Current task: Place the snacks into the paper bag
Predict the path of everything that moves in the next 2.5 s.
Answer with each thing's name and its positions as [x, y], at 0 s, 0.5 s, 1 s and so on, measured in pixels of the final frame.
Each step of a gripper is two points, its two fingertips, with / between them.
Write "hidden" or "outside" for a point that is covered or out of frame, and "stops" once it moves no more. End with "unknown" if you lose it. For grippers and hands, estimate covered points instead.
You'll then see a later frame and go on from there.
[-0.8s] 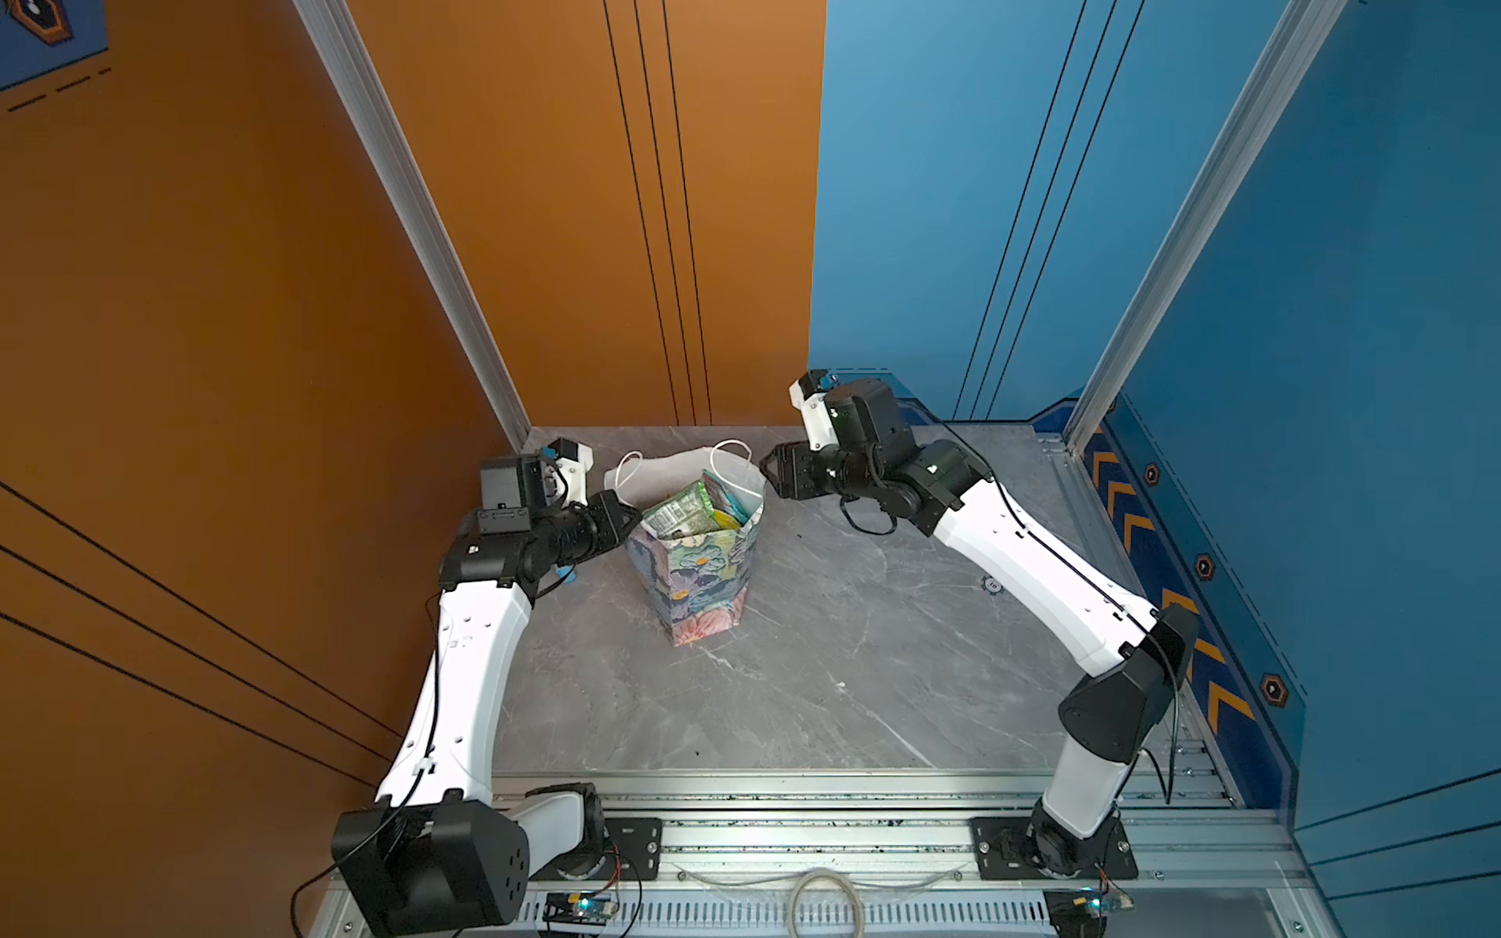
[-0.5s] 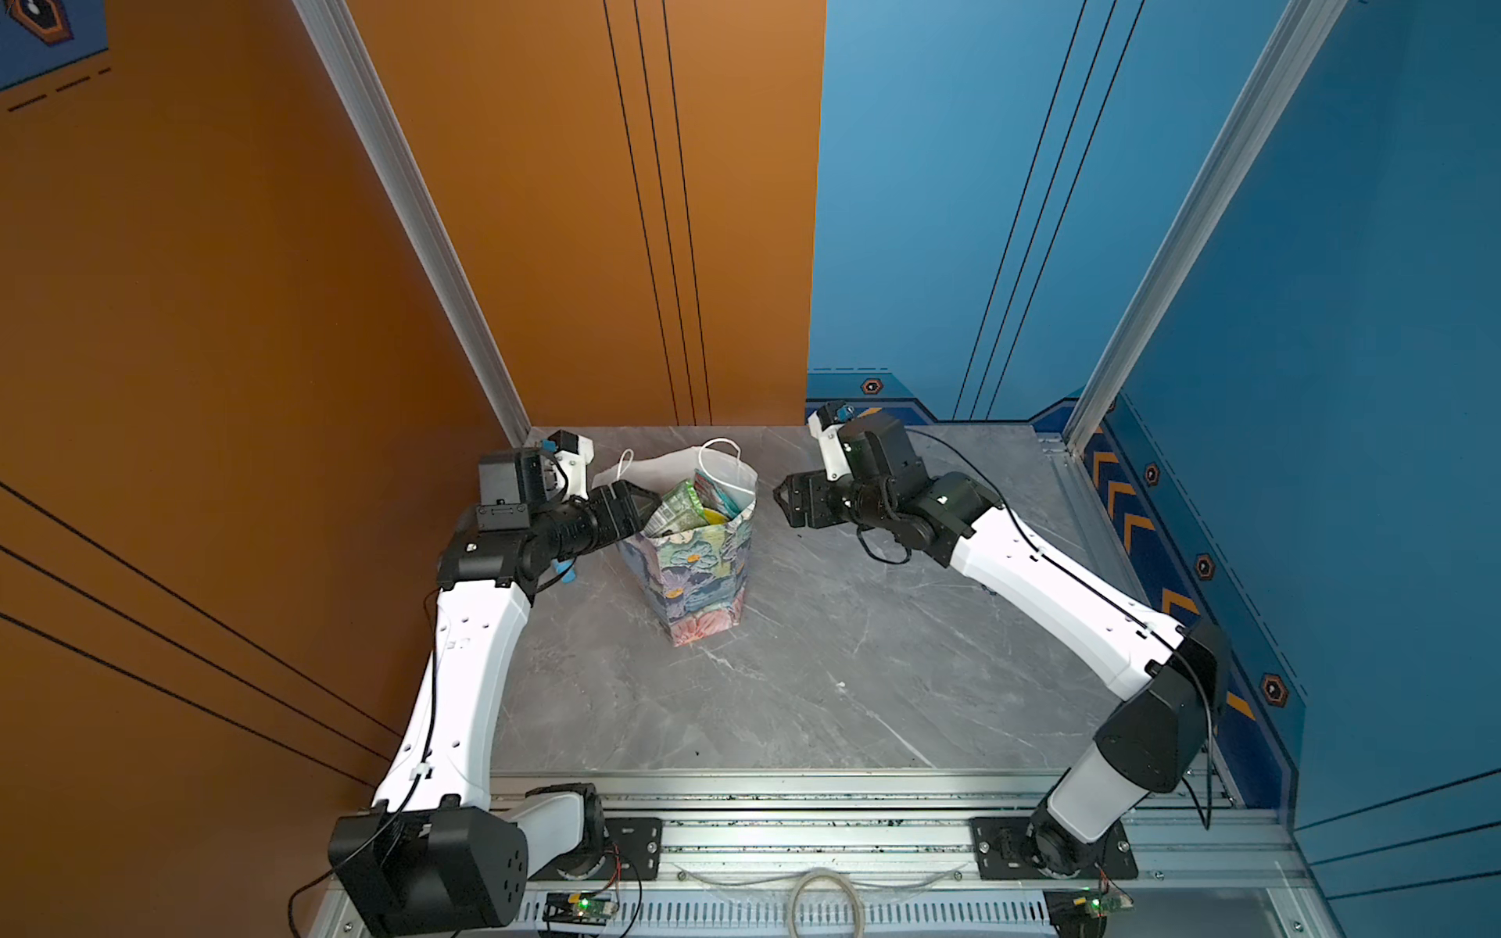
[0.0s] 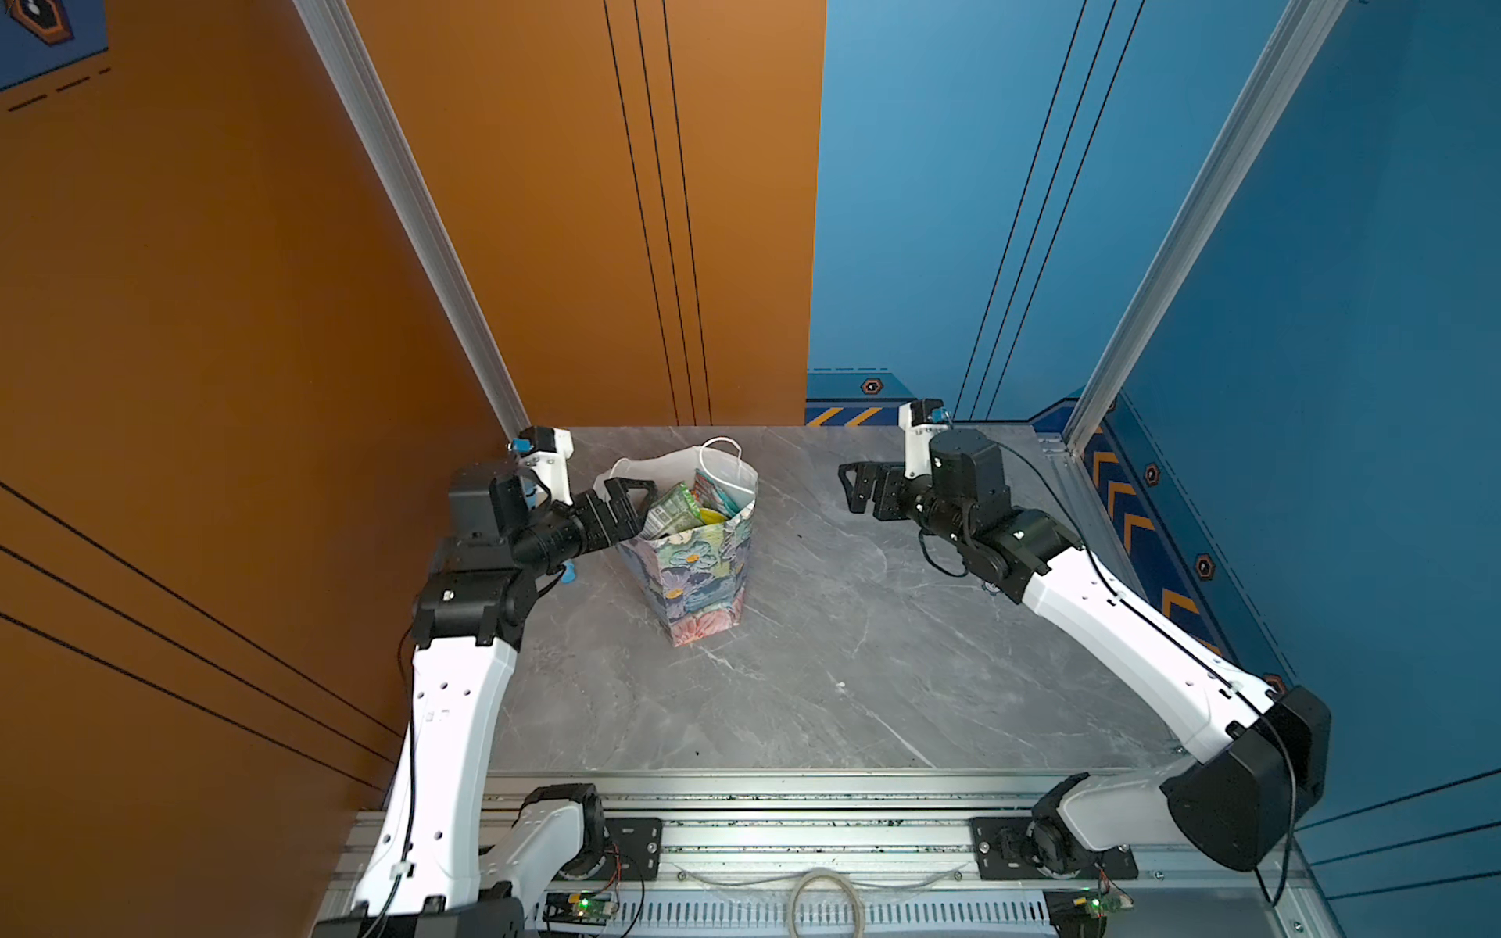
robot's left gripper: [604, 502]/[651, 488] [547, 559]/[597, 536] [541, 622]/[591, 590] [540, 594]/[597, 576] [561, 575]/[619, 567] [568, 578]/[624, 568]
robot's right gripper: [841, 471]/[898, 470] [922, 521]/[983, 525] [986, 559]/[1050, 574] [985, 566]/[1046, 577] [979, 559]/[1038, 566] [976, 558]/[1036, 565]

